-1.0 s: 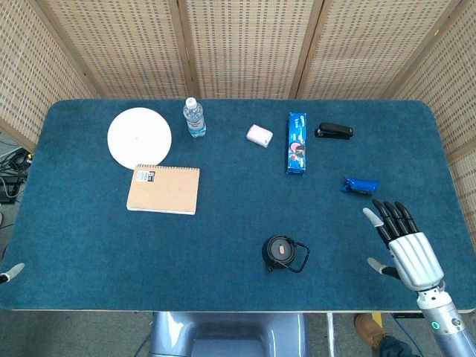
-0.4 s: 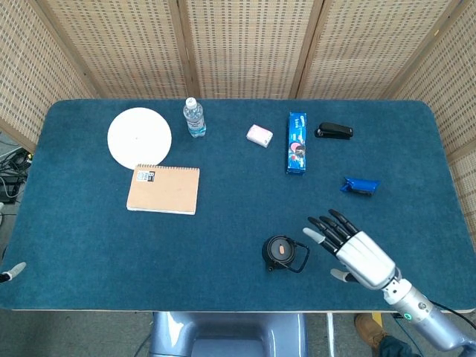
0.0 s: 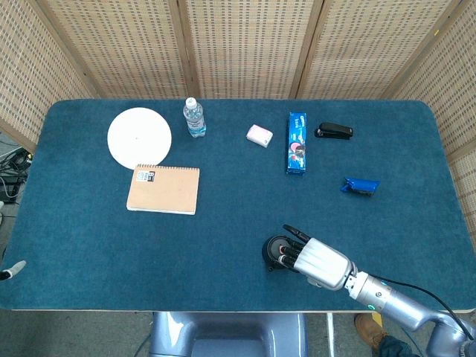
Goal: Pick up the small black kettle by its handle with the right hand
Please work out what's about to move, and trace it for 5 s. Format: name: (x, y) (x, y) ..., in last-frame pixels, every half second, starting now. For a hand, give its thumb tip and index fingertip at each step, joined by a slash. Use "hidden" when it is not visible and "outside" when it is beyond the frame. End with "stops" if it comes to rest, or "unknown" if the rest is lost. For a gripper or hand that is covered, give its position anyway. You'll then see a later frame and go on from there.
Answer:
right robot hand: (309, 280)/(280, 259) (296, 271)/(277, 260) (299, 271)/(283, 260) (300, 273)/(288, 261) (301, 273)/(293, 262) (301, 275)/(294, 263) (299, 274)/(293, 262) (298, 273)/(292, 260) (297, 274)/(290, 259) (297, 276)/(288, 258) (293, 281)/(285, 256)

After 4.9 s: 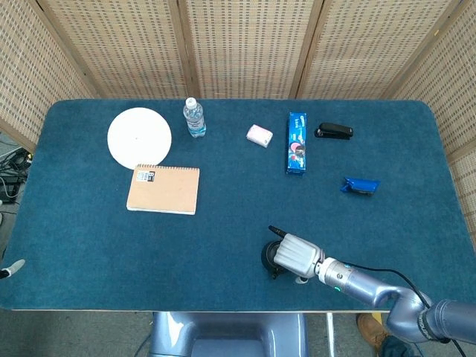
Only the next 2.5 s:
small black kettle: (278, 257) (280, 262) (283, 253) (283, 242) (282, 238) (285, 234)
right robot hand: (297, 280)/(286, 257) (277, 283)/(280, 252) (270, 272)/(282, 243) (262, 257)/(286, 234) (269, 236)/(286, 230) (269, 230)/(285, 229)

